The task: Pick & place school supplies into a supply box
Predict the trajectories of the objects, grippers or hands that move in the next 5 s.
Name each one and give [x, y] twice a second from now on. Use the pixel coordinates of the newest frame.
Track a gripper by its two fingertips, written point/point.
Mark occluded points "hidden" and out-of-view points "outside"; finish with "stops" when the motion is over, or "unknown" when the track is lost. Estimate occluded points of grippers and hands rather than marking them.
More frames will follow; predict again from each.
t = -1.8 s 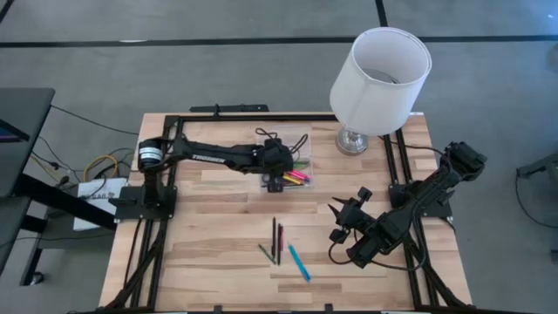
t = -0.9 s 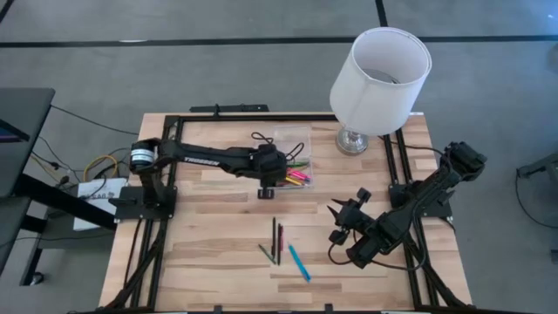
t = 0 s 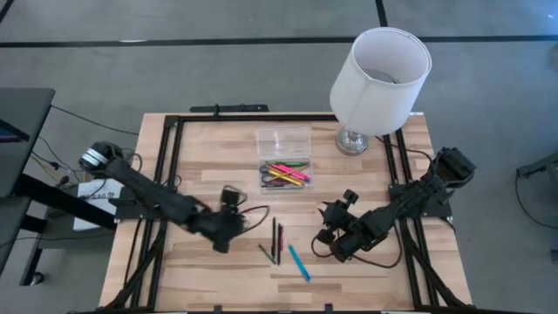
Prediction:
blue marker: [299, 263] [299, 263] [299, 263] [299, 263] [299, 263] [299, 263] [299, 263] [302, 263] [305, 263] [309, 261] [315, 258]
robot's left gripper: [246, 216]/[244, 223] [236, 220]/[235, 227] [233, 223]/[232, 231] stops
robot's right gripper: [320, 208]/[323, 203] [303, 226]/[305, 220] [299, 255]/[301, 249] [297, 255]/[299, 250] [297, 259]/[299, 253] [296, 259]/[299, 253] [297, 259]/[301, 250] [296, 261]/[299, 253] [297, 262]/[299, 255] [304, 262]/[305, 256] [313, 257]/[314, 251]

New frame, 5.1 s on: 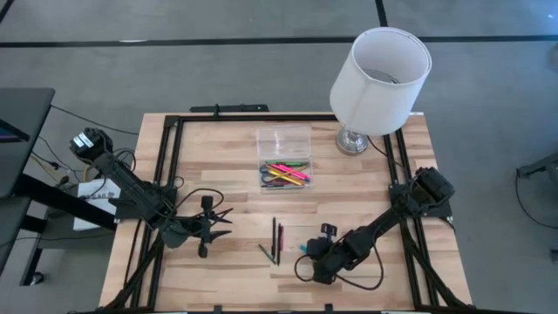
blue marker: [316, 257] [320, 254] [321, 254] [321, 255] [318, 248] [317, 236] [310, 228] [303, 209] [296, 191] [289, 173] [289, 173]
robot's right gripper: [314, 256]/[315, 250] [320, 255]/[321, 246] [321, 252]/[322, 248] [321, 250]/[321, 246] [314, 245]/[314, 243] [311, 235]/[312, 232] [304, 227]/[304, 225] [294, 194]/[294, 192] [289, 172]/[290, 170] [288, 168]/[289, 166] [288, 165]/[289, 162]

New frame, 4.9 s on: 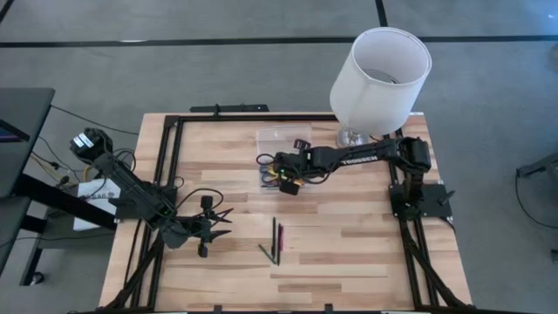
short green pen: [267, 254] [267, 254] [267, 254] [267, 254] [267, 254] [267, 254] [267, 253] [267, 251] [266, 250] [262, 247] [256, 242]
robot's left gripper: [232, 223]/[232, 230] [232, 223]/[232, 230] [234, 224]/[233, 232] [247, 230]/[246, 238] [260, 239]/[258, 247] [272, 248]/[269, 255] [270, 248]/[267, 254] [267, 250]/[267, 251] [264, 247]/[263, 248] [260, 243]/[259, 245] [253, 238]/[252, 240]
robot's right gripper: [287, 166]/[288, 164] [287, 167]/[290, 159] [286, 186]/[289, 178] [296, 194]/[297, 187] [310, 224]/[309, 216] [316, 242]/[315, 234] stops

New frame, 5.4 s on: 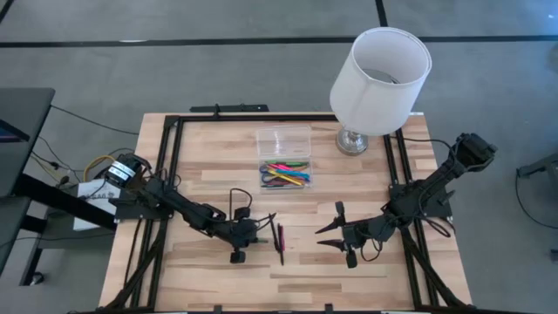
short green pen: [255, 242] [255, 241] [248, 236] [246, 233] [246, 225] [254, 211] [266, 190] [275, 178] [279, 180] stops
robot's left gripper: [252, 238]/[252, 239] [251, 236]/[251, 238] [244, 232]/[244, 233] [244, 229]/[244, 230] [245, 222]/[245, 223] [252, 206]/[252, 207] [270, 192]/[270, 193] [277, 172]/[277, 173] [277, 168]/[278, 174] [275, 191]/[275, 198] [252, 219]/[252, 225]
robot's right gripper: [317, 242]/[315, 234] [317, 242]/[315, 234] [317, 242]/[316, 234] [317, 242]/[316, 234] [317, 242]/[316, 234] [317, 241]/[315, 233] [316, 238]/[314, 230] [316, 238]/[314, 230] [316, 238]/[314, 230] [308, 227]/[307, 220] [285, 232]/[286, 225]

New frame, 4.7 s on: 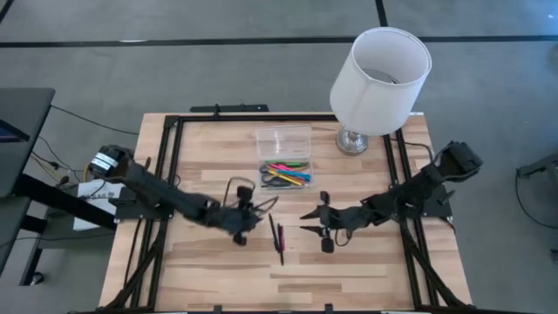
robot's left gripper: [265, 209]/[264, 216] [245, 220]/[246, 226] [241, 220]/[242, 226] stops
robot's right gripper: [301, 226]/[301, 219] [275, 235]/[276, 228] [278, 230]/[281, 224] [282, 236]/[285, 230] stops

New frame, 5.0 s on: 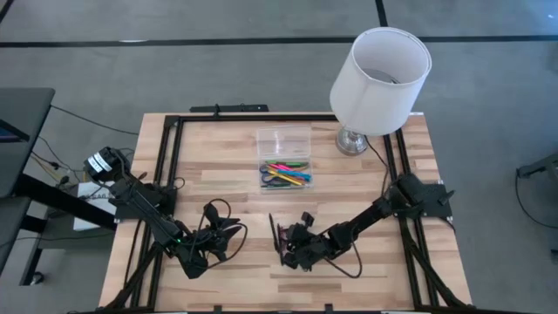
short magenta pen: [283, 238] [285, 238] [289, 238] [294, 236] [295, 234] [292, 234] [288, 233] stops
black pen: [280, 244] [272, 248] stops
robot's right gripper: [281, 237]/[284, 231] [281, 238]/[283, 231] [286, 240]/[288, 234] [295, 240]/[297, 234] [305, 237]/[306, 231] [303, 235]/[303, 230] [300, 234]/[300, 228] [293, 233]/[293, 228] [294, 232]/[295, 229] stops

